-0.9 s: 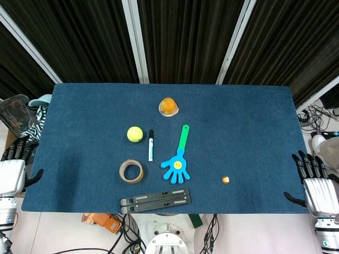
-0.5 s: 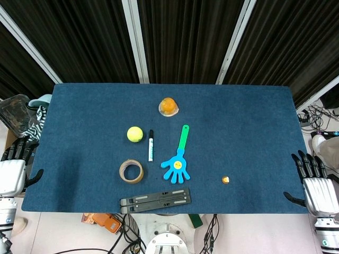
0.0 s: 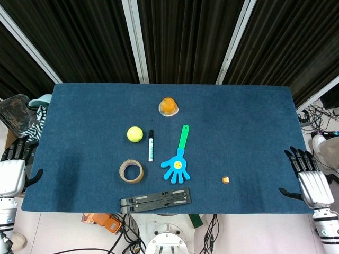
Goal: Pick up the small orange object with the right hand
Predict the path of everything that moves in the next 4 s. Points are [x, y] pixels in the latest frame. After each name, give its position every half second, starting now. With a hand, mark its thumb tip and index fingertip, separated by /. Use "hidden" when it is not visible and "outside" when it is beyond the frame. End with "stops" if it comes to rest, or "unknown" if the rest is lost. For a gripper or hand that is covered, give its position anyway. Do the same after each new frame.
small orange cap: [226, 180] [226, 180] [226, 180] [226, 180] [226, 180] [226, 180] [226, 179] [225, 178] [220, 164]
left robot hand: [42, 170]/[38, 144] [40, 169]/[37, 143] [39, 168]/[34, 143] stops
right robot hand: [280, 189]/[286, 151] [260, 183]/[257, 147] [243, 185]/[237, 157] [232, 186]/[224, 165] [227, 185]/[221, 170] [227, 184]/[223, 173] [227, 183]/[224, 175] [227, 182]/[224, 175] [222, 168]/[219, 160]

